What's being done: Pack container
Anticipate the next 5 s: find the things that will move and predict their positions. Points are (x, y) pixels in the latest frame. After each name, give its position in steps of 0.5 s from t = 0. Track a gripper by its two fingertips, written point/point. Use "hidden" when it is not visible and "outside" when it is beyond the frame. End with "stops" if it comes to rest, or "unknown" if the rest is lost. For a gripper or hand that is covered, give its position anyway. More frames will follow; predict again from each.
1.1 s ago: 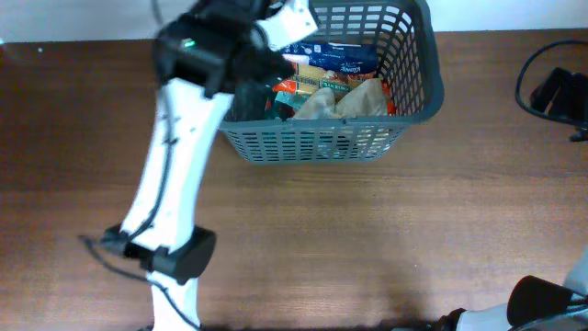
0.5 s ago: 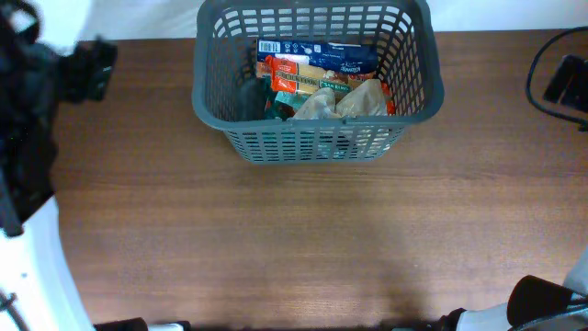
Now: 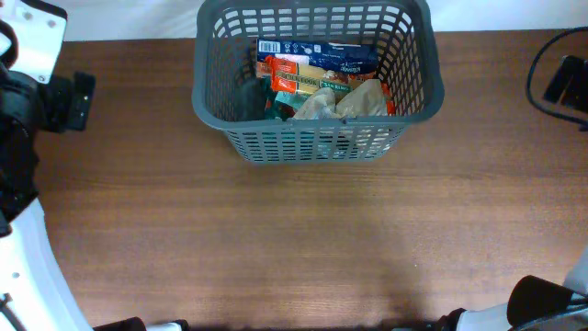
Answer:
robot's left gripper: outside/(74, 79) (8, 89)/(87, 112) (13, 98)/(91, 121) (13, 99)/(91, 121) (13, 99)/(91, 121) (13, 99)/(91, 121) (13, 99)/(91, 121) (15, 100)/(92, 123) (50, 133)/(120, 152) (151, 160)/(212, 183) (136, 201)/(188, 195)
robot's right gripper: (554, 81)/outside (505, 71)/(568, 79) (483, 110)/(554, 109) (460, 177)/(526, 176) (434, 195)/(489, 193) (427, 201)/(478, 201) stops

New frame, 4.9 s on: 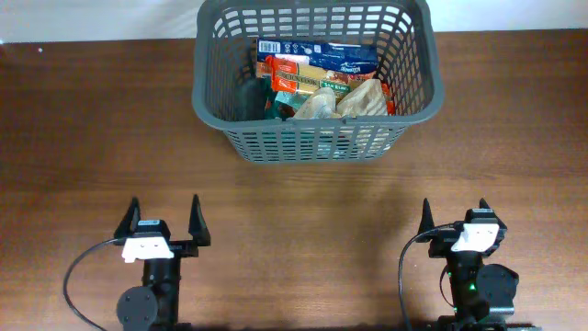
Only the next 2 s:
robot's left gripper: (140, 198)/(192, 195) (137, 210)/(185, 199) stops

